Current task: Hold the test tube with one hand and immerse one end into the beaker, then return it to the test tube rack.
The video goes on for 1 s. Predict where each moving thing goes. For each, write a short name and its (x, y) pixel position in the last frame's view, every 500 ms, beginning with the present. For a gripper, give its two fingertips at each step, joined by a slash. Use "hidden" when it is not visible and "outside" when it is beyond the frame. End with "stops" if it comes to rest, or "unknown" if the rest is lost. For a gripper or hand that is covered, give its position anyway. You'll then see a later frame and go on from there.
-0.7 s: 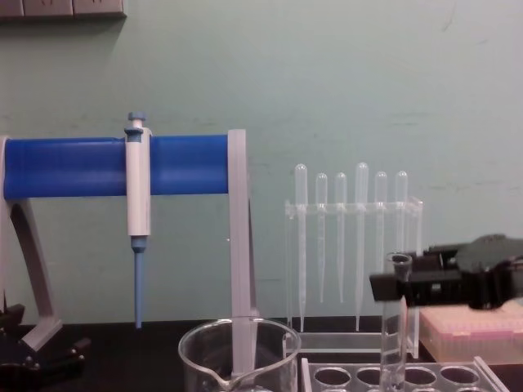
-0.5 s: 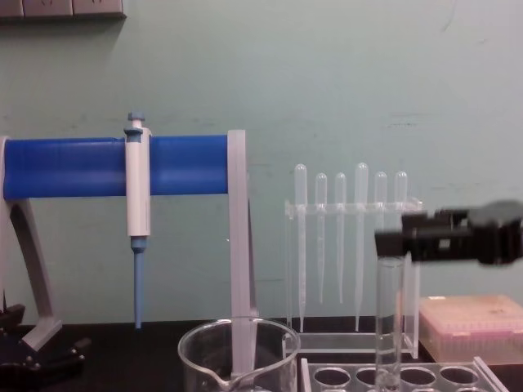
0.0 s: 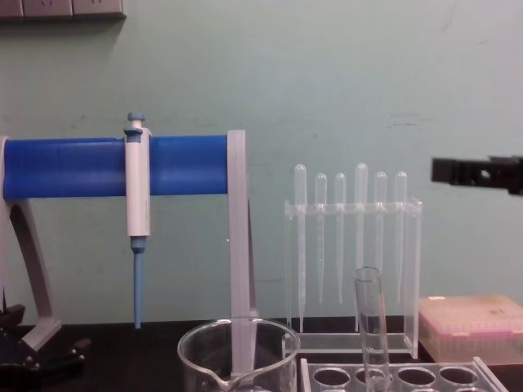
robot's right gripper: (437, 173)/(491, 166) (482, 247)/outside (478, 257)/outside

